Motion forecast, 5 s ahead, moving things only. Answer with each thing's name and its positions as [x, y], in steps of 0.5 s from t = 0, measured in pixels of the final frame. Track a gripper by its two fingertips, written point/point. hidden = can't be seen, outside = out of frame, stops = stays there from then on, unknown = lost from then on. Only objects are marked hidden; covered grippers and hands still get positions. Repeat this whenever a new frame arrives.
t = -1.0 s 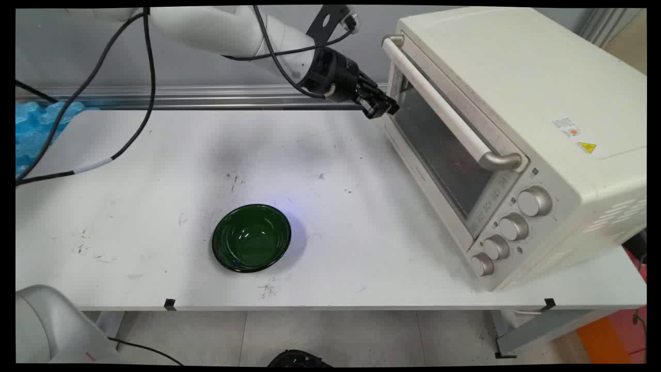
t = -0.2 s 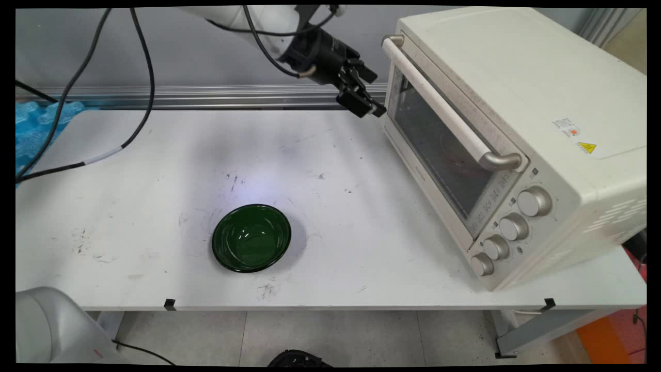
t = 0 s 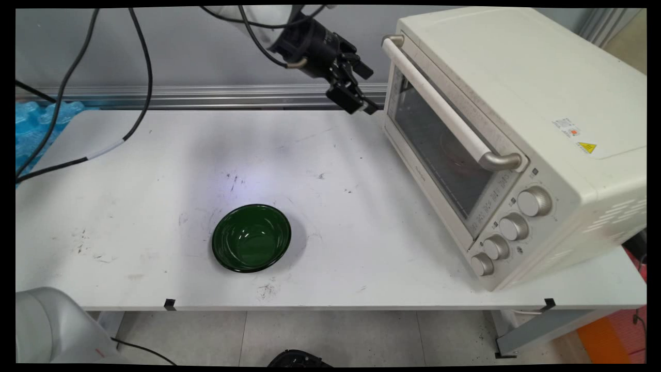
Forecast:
black robot gripper: [374, 112]/[370, 74] [344, 110]/[351, 73] [321, 106]/[333, 69] [307, 106]/[322, 69] [313, 103]/[324, 68] [350, 96]/[350, 63] [394, 86]/[385, 54] [420, 76]/[410, 49] [424, 74]/[419, 54] [428, 73]/[429, 60] [419, 80]/[421, 69]

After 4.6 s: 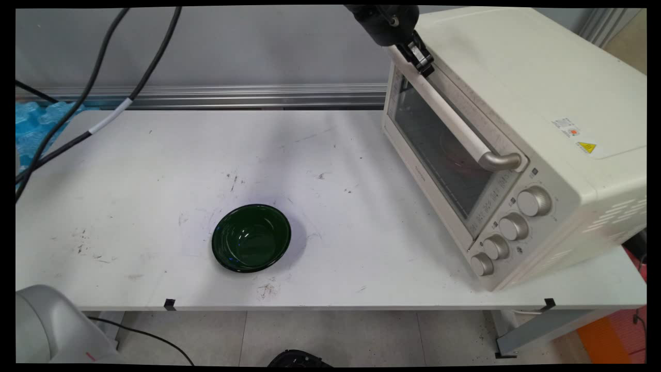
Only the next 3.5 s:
toaster oven glass door with handle: [446, 139] [439, 144] [431, 148] [423, 153] [409, 159] [399, 165] [390, 171] [385, 174]
black robot gripper: [429, 72]/[431, 61] [416, 82]/[419, 71] [404, 92]/[406, 81] [391, 103]/[394, 93] [374, 117]/[380, 111] [363, 130]/[368, 125] [352, 144]/[356, 139] [346, 151]/[350, 147]

